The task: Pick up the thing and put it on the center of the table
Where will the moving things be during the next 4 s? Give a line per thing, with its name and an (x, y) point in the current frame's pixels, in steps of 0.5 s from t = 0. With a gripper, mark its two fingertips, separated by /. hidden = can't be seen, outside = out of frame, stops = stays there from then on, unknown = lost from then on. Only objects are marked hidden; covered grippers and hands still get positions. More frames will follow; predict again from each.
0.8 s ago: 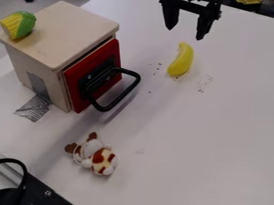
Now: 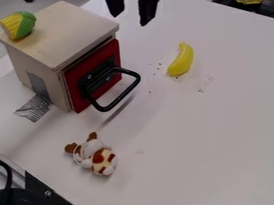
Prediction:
yellow and green toy corn: (18, 25) (18, 25) (18, 25) (18, 25) (18, 24) (54, 32) (115, 48) (175, 63) (212, 73)
black robot gripper: (115, 17)/(143, 26) (66, 6)/(91, 8) (22, 1)/(45, 8) (1, 13)/(19, 23) (0, 28)/(18, 38) (37, 42)/(56, 51) (97, 56)/(119, 66) (157, 71)/(183, 80) (194, 79)/(220, 89)

